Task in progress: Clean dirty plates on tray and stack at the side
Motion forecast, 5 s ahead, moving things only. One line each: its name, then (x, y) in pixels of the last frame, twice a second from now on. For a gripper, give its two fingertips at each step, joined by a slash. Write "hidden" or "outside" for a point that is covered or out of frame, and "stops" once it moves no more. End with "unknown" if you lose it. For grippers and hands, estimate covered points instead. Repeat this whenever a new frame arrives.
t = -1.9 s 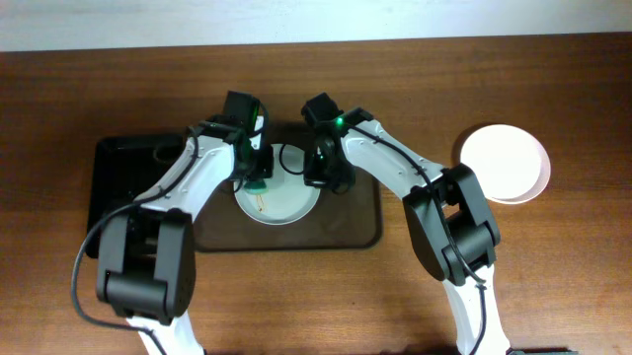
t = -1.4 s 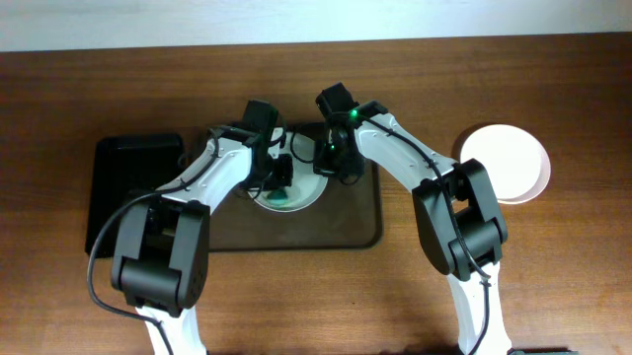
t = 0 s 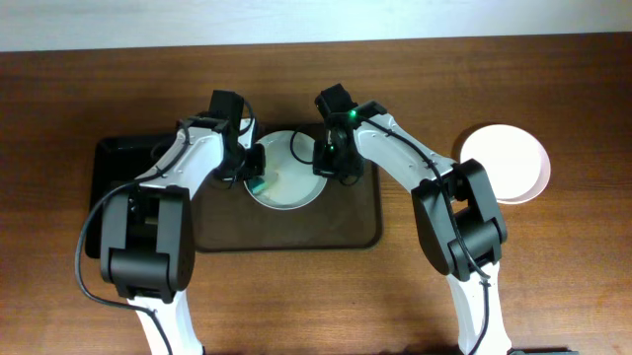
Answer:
pale green plate: (286, 170) (286, 171) (286, 177) (286, 175) (284, 177) (281, 178) (276, 177) (272, 182) stops
green sponge: (257, 177) (275, 166) (269, 178) (280, 167) (274, 177) (272, 186) (263, 182) (253, 178) (265, 176) (272, 173) (253, 175)
robot's left gripper: (257, 176)/(257, 176) (279, 154)/(279, 154) (269, 178)/(269, 178) (296, 166)/(296, 166) (253, 177)/(253, 177) (274, 184)/(274, 184) (270, 161)/(270, 161) (249, 190)/(249, 190) (249, 163)/(249, 163) (283, 189)/(283, 189) (245, 169)/(245, 169)
robot's right gripper: (326, 176)/(326, 176) (326, 176)/(326, 176) (326, 177)/(327, 177) (326, 176)/(327, 176) (323, 178)/(323, 178) (316, 175)/(316, 175) (315, 176)/(315, 176) (311, 180)/(311, 180) stops

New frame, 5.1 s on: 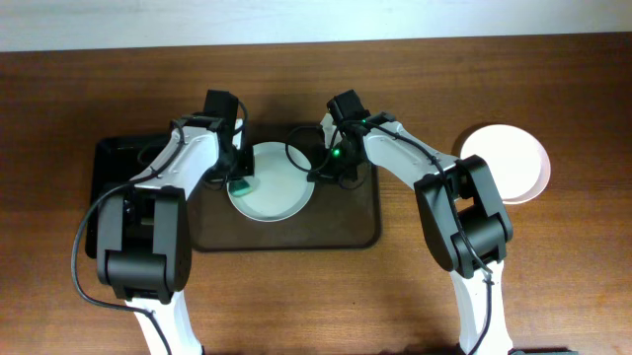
pale green plate: (272, 181) (272, 182) (272, 183) (272, 183) (286, 182) (314, 161) (340, 120) (346, 116) (356, 120) (421, 125) (529, 144)
green sponge: (241, 177) (275, 181) (272, 182) (258, 184) (244, 156) (243, 132) (240, 152) stops
robot's left gripper: (240, 179)/(240, 179) (280, 180)/(280, 180) (246, 191)/(246, 191) (272, 166)/(272, 166) (253, 194)/(253, 194) (240, 120)/(240, 120) (245, 152)/(245, 152) stops
robot's right gripper: (311, 180)/(311, 180) (311, 180)/(311, 180) (311, 180)/(311, 180) (311, 180)/(311, 180) (312, 185)/(313, 185) (379, 147)/(379, 147) (374, 124)/(375, 124) (377, 121)/(377, 121) (373, 136)/(373, 136) (469, 123)/(470, 123) (565, 176)/(565, 177)

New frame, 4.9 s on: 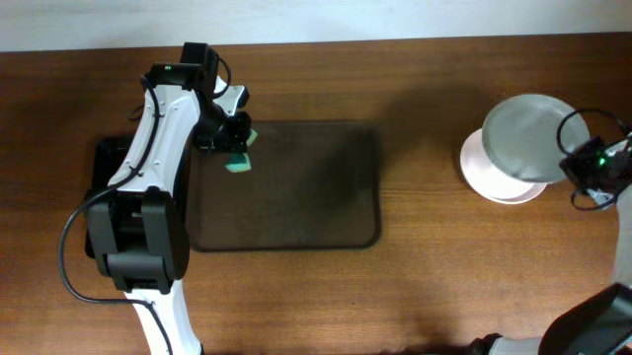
pale green plate: (535, 138) (507, 163) stops
green sponge: (241, 150) (238, 147) (216, 132) (137, 163) (144, 202) stops
robot's left gripper: (245, 148)/(245, 148) (246, 147)/(246, 147) (224, 129)/(224, 129) (135, 152)/(135, 152) (140, 202)/(144, 201) (118, 172)/(152, 160) (137, 137)/(183, 129) stops
robot's right gripper: (573, 167)/(573, 168) (537, 184)/(542, 189) (505, 129)/(542, 154) (392, 132)/(435, 139) (385, 137)/(428, 142) (386, 139)/(430, 144) (453, 125)/(515, 128) (502, 159)/(572, 167) (500, 159)/(569, 166) (482, 187)/(545, 189) (456, 207)/(511, 205)

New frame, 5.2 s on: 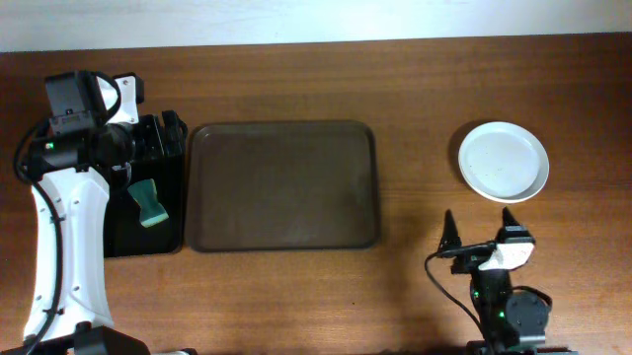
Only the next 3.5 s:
robot's left gripper: (137, 137)/(184, 128) (137, 137)/(184, 128) (117, 120)/(181, 126) (149, 207)/(210, 215) (164, 221)/(218, 228) stops

